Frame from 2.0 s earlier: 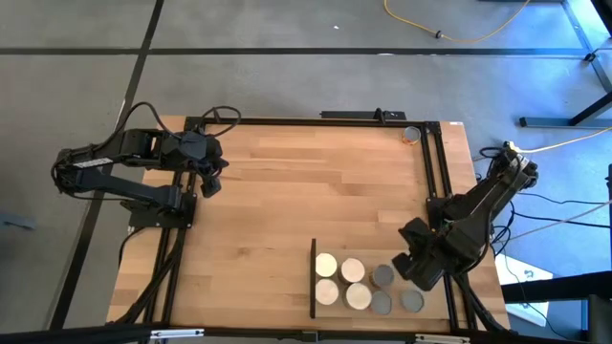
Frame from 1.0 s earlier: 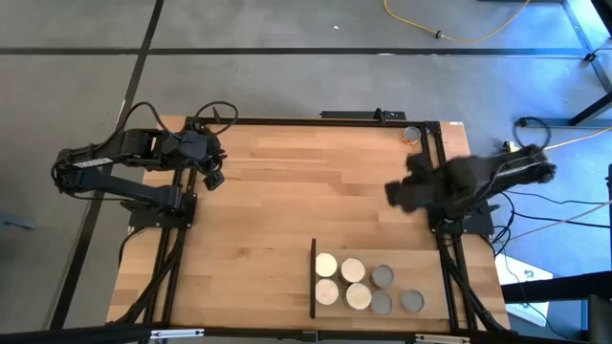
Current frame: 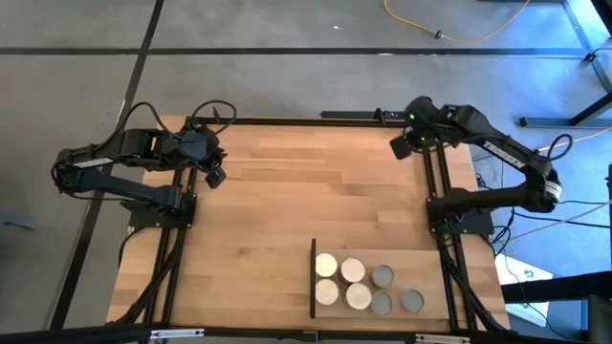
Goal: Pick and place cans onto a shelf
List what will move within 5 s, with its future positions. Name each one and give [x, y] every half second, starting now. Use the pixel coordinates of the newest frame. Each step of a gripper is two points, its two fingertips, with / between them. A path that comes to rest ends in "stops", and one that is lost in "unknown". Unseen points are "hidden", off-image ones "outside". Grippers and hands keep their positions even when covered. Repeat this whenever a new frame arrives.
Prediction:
robot's left gripper: [226, 151]/[228, 155] [227, 155]/[229, 158] [264, 135]/[266, 139] [284, 138]/[285, 141] [284, 137]/[285, 140] [283, 135]/[284, 139] [282, 130]/[283, 133] [284, 127]/[284, 131] [286, 125]/[287, 128] [293, 129]/[294, 132] [293, 129]/[294, 132]
robot's right gripper: [410, 141]/[411, 140] [407, 140]/[409, 140] [408, 140]/[409, 140] [403, 135]/[405, 134] [401, 139]/[407, 138] [406, 141]/[412, 141] [401, 146]/[406, 145] [401, 136]/[407, 136] [407, 137]/[413, 136] [404, 125]/[410, 125] [398, 130]/[404, 131]

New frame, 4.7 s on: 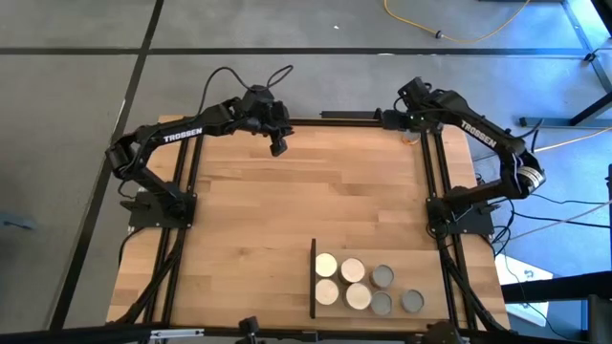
robot's right gripper: [401, 126]/[407, 127] [397, 126]/[402, 127] [400, 130]/[406, 131] [403, 136]/[409, 136] [404, 139]/[410, 139] [404, 135]/[409, 136] [404, 138]/[410, 139] [404, 139]/[408, 140] [405, 140]/[406, 140] [404, 138]/[405, 138] [393, 141]/[393, 141]

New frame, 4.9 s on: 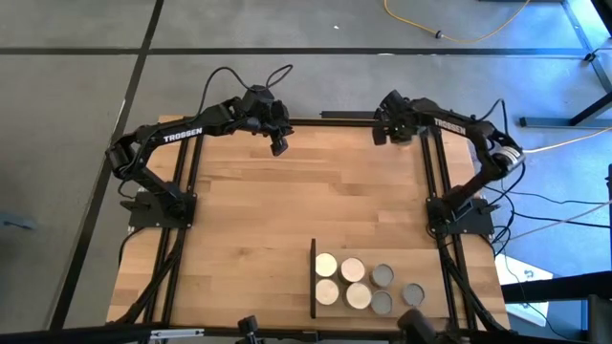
orange can with gray lid: [404, 137] hidden hidden [398, 198] [408, 227] [414, 250] [411, 262] stops
robot's left gripper: [293, 128]/[294, 131] [293, 135]/[294, 139] [298, 155]/[298, 158] [303, 173]/[302, 176] [304, 175]/[302, 179] [304, 175]/[302, 179] [304, 175]/[302, 179] [304, 175]/[302, 179] [304, 175]/[302, 179] [304, 174]/[303, 178] [295, 169]/[295, 169]
robot's right gripper: [395, 140]/[396, 140] [386, 153]/[386, 153] [392, 173]/[392, 172] [398, 205]/[398, 205] [411, 236]/[411, 236] [419, 257]/[419, 257] [411, 270]/[411, 270] [411, 271]/[411, 271] [416, 277]/[416, 274] [416, 277]/[416, 274] [414, 221]/[414, 220]

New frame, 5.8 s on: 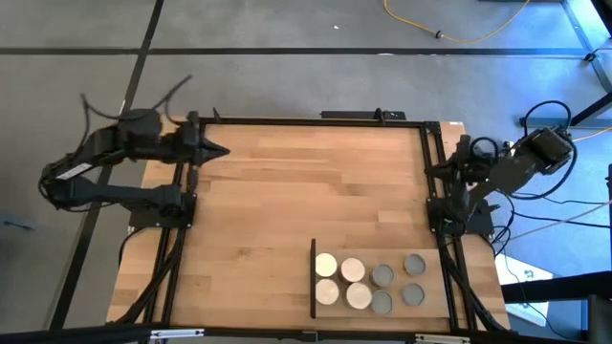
robot's left gripper: [232, 152]/[232, 152] [201, 149]/[201, 149] [182, 149]/[182, 149] [173, 156]/[173, 156] [178, 160]/[178, 160] [199, 161]/[199, 161] [228, 176]/[228, 176] [238, 183]/[238, 183] [242, 185]/[242, 185] stops
robot's right gripper: [424, 173]/[424, 172] [430, 174]/[430, 173] [432, 174]/[432, 174] [431, 175]/[431, 175] [429, 175]/[429, 175] [410, 191]/[410, 191] [398, 204]/[398, 204] [391, 211]/[391, 211] [391, 212]/[391, 212] [390, 216]/[390, 216] [385, 223]/[385, 223]

